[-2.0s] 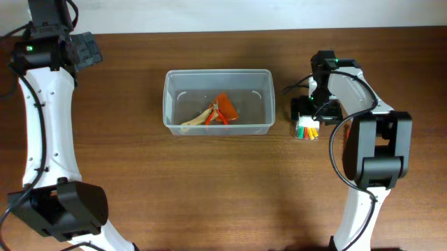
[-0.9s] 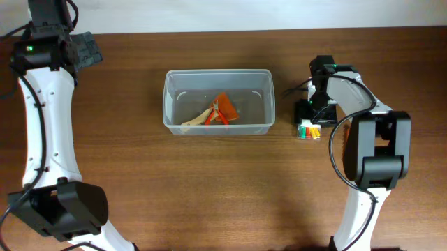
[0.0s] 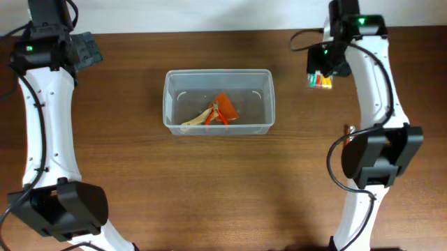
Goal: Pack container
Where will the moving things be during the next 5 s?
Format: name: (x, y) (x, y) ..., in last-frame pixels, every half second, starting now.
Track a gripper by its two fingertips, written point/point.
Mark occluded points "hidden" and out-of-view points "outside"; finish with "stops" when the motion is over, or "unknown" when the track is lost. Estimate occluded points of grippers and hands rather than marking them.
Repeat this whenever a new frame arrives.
clear pack of colored pieces: (321, 69) (266, 76) (253, 97) (247, 109) (249, 110) stops
robot's right gripper: (309, 69)/(328, 70) (253, 80)/(272, 76) (234, 97)/(253, 94) (236, 111)/(254, 108) (235, 110)/(258, 105) (284, 72)/(314, 73) (374, 63)/(411, 73) (371, 83)/(409, 92) (355, 112)/(390, 121) (340, 137)/(369, 146) (337, 142)/(365, 150)

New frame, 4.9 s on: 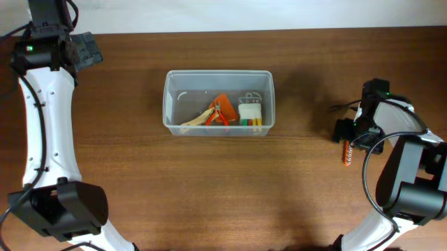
orange rail of metal sockets: (349, 145) (349, 145) (349, 145) (350, 146) (362, 120) (315, 100) (252, 83) (238, 91) (236, 106) (235, 114) (235, 114)
red-handled pliers: (217, 115) (217, 115) (217, 115) (217, 115) (217, 115) (217, 115) (217, 115) (221, 115) (228, 115) (231, 114) (231, 114)
robot's right gripper: (337, 142)/(365, 150) (336, 142)/(364, 150) (341, 144)/(357, 149) (347, 146)/(351, 148) (355, 128)/(358, 129) (349, 62)/(352, 63) (242, 78)/(244, 76) (231, 98)/(233, 95) (226, 111)/(232, 104) (262, 68)/(296, 58) (343, 56)/(379, 63)

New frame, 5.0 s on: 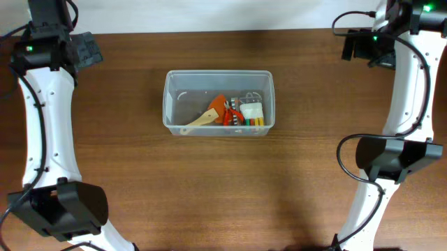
robot's right gripper: (343, 56)/(379, 63) (342, 56)/(378, 63) (344, 53)/(380, 61) (418, 50)/outside (409, 112)/outside (351, 137)/(396, 140) (331, 149)/(371, 148) (320, 156)/(357, 154) (317, 157)/(353, 154) (311, 159)/(348, 152) (311, 159)/(348, 152)

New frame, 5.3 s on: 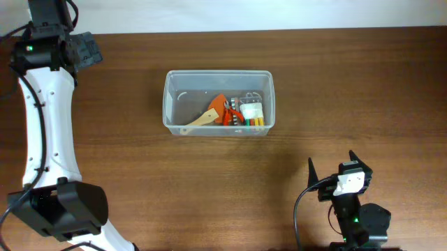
robot's left gripper: (47, 65)/(86, 52) (33, 61)/(75, 45) outside/(22, 131) (57, 154)/(101, 138) (98, 160)/(134, 153) (111, 166)/(145, 161) (114, 171)/(148, 165) (106, 167)/(144, 166) stops

